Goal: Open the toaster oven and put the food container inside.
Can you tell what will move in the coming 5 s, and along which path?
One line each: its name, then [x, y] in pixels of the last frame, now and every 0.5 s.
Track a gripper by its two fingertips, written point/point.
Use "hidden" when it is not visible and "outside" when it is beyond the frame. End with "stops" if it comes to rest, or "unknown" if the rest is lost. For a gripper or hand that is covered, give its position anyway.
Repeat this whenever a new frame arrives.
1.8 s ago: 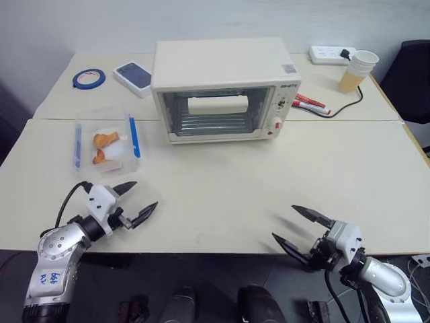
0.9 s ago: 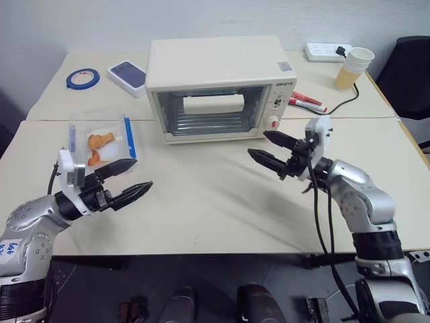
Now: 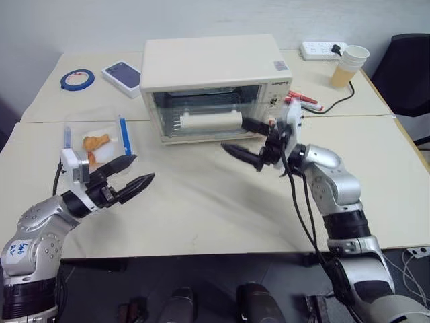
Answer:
glass oven door with white handle: [209, 121] [211, 136] [217, 154] [218, 161] stops
clear food container with blue clips: [96, 145] [95, 145] [103, 144] [105, 143] [107, 143] [110, 142] [111, 141] [110, 141] [116, 140] [110, 136] [91, 140]
left gripper: [136, 155]/[155, 174] [149, 129]/[154, 134] [170, 142]/[172, 145] [181, 169]/[182, 171] [107, 197]/[124, 201] [36, 213]/[68, 215] [74, 172]/[95, 173] [105, 145]/[116, 150] [109, 146]/[115, 150] [98, 151]/[102, 153] [69, 155]/[72, 158]
right gripper: [239, 121]/[221, 144] [238, 139]/[222, 168] [263, 186]/[252, 215] [296, 185]/[281, 214] [276, 167]/[263, 201] [251, 154]/[241, 193] [256, 163]/[250, 202] [261, 171]/[255, 210] [265, 175]/[257, 213] [264, 174]/[256, 211] [268, 162]/[257, 199]

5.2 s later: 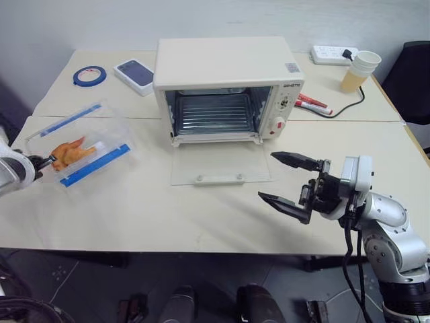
glass oven door with white handle: [219, 163] [219, 163] [218, 162] [217, 162] [216, 161] [216, 161] [216, 161] [215, 161] [212, 161] stops
clear food container with blue clips: [81, 143] [163, 159] [183, 156] [204, 152] [207, 152] [206, 152] [207, 144] [209, 125] [203, 113] [200, 109] [200, 110]
left gripper: [54, 157]/[56, 159] [128, 156]/[129, 159] [150, 149]/[151, 152] [172, 142]/[173, 145] [169, 153]/[170, 156] [156, 177]/[157, 179] [164, 178]/[165, 180] [175, 154]/[177, 156] [184, 139]/[186, 141] [166, 122]/[169, 125] [147, 163]/[148, 165]
right gripper: [270, 154]/[258, 192] [288, 166]/[273, 202] [292, 168]/[276, 203] [297, 170]/[279, 204] [281, 176]/[267, 201] [251, 185]/[247, 193] [235, 176]/[235, 178] [235, 152]/[235, 154] [236, 124]/[236, 127] [239, 139]/[239, 141] [278, 167]/[278, 169]

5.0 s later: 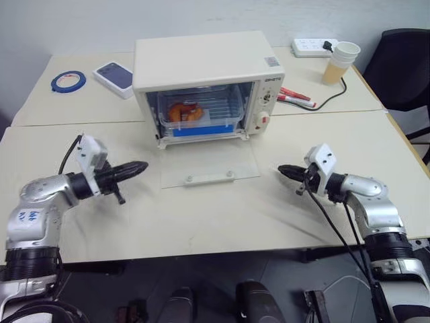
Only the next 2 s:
glass oven door with white handle: [208, 161] [204, 138] [200, 114] [200, 113] [204, 112]
left gripper: [147, 163]/[148, 165] [144, 170]/[145, 172] [141, 177]/[142, 179] [130, 182]/[137, 192] [122, 184]/[134, 203]
right gripper: [278, 167]/[278, 169] [259, 136]/[259, 139] [241, 106]/[241, 108] [265, 151]/[262, 163] [285, 178]/[277, 200]

